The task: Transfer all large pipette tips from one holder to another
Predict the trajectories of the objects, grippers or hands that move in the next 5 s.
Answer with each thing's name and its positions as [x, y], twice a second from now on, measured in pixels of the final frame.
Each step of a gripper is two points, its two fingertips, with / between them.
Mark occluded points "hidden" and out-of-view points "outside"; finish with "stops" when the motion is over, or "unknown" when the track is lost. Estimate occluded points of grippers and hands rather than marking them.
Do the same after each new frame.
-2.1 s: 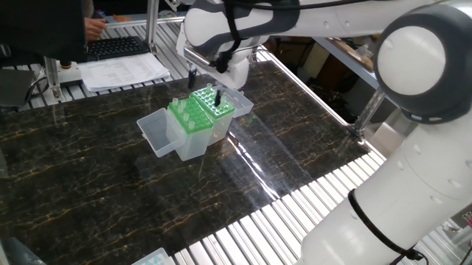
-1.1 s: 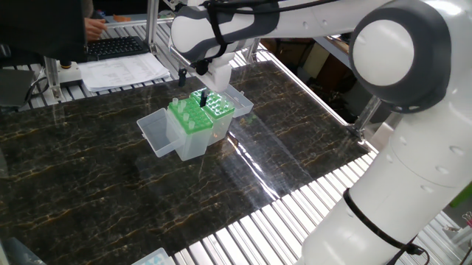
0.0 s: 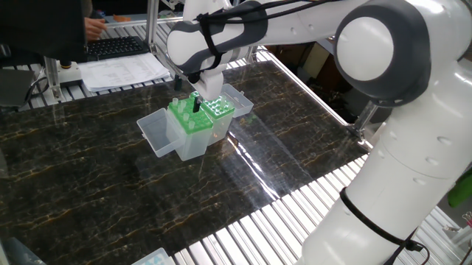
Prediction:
gripper: [194, 110]/[178, 92] [193, 112]/[177, 93] [191, 113]/[177, 94] [190, 115]/[176, 97] [190, 116]/[176, 97] [190, 116]/[176, 97] [190, 116]/[176, 97] [190, 116]/[176, 97] [184, 107]/[183, 106] [184, 106]/[182, 105] [184, 103]/[183, 102]

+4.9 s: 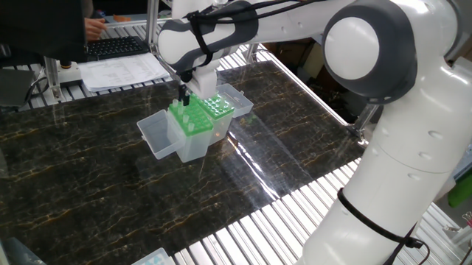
clear large pipette tip: [181, 120] [183, 112] [184, 107] [188, 100] [190, 94] [190, 89] [191, 85] [191, 81] [193, 77] [198, 72] [201, 70]
gripper: [184, 104]/[183, 102] [185, 96]/[184, 95] [188, 90]/[186, 88] [192, 85]/[190, 84] [195, 79]/[193, 78] [195, 72]/[193, 71] [195, 67]/[193, 66] [196, 62]/[194, 62] [198, 59]/[195, 58] [203, 54]/[201, 54] [207, 52]/[205, 52]

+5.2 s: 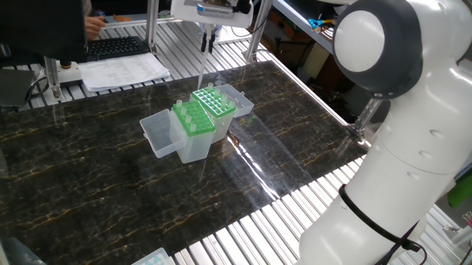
clear large pipette tip: [202, 70] [202, 70] [205, 71] [208, 73] [209, 75] [209, 78] [209, 83] [209, 86] [209, 89] [206, 100] [203, 110]
gripper: [208, 52]/[205, 52] [207, 52]/[205, 52] [212, 53]/[210, 53] [213, 56]/[211, 56] [214, 58]/[212, 58] [215, 62]/[213, 62] [215, 65]/[213, 65] [214, 70]/[212, 70] stops

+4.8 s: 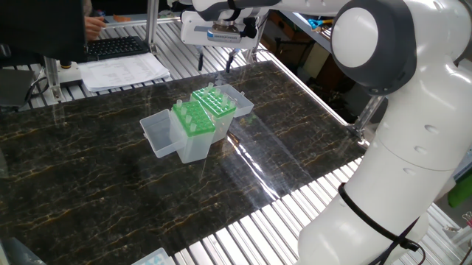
gripper: [214, 71]/[212, 71] [223, 72]/[202, 71] [225, 75]/[197, 72] [224, 78]/[195, 75] [220, 84]/[191, 81] [215, 91]/[186, 88] [212, 99]/[183, 95] [210, 105]/[180, 101] [207, 115]/[177, 111] [208, 120]/[178, 117] [208, 126]/[178, 123]

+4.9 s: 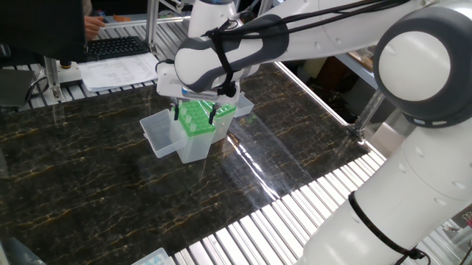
clear large pipette tip: [190, 141] [190, 141] [190, 141] [190, 141] [190, 141] [191, 142] [194, 143] [195, 143] [197, 138] [199, 132] [202, 124]
gripper: [208, 123]/[178, 119] [208, 130]/[178, 127] [210, 132]/[180, 129] [211, 132]/[181, 129] [211, 132]/[181, 129] [211, 132]/[181, 129] [211, 132]/[181, 129] [198, 131]/[196, 131] [201, 126]/[199, 125] [205, 119]/[203, 119] [208, 108]/[206, 107]

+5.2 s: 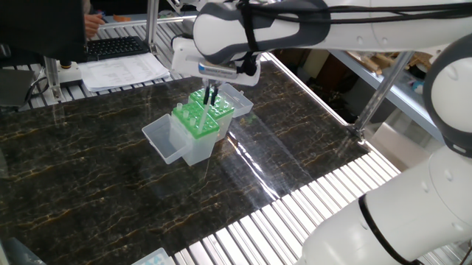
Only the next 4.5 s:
clear large pipette tip: [203, 121] [205, 115] [207, 108] [208, 102] [209, 95] [211, 91] [215, 88] [218, 86] [220, 88] [222, 90]
gripper: [210, 104]/[208, 103] [213, 98]/[211, 97] [215, 89]/[213, 89] [216, 86]/[214, 86] [215, 76]/[213, 76] [219, 73]/[217, 73] [222, 71]/[220, 70] [225, 69]/[223, 69] [227, 71]/[225, 71] [229, 74]/[227, 74]

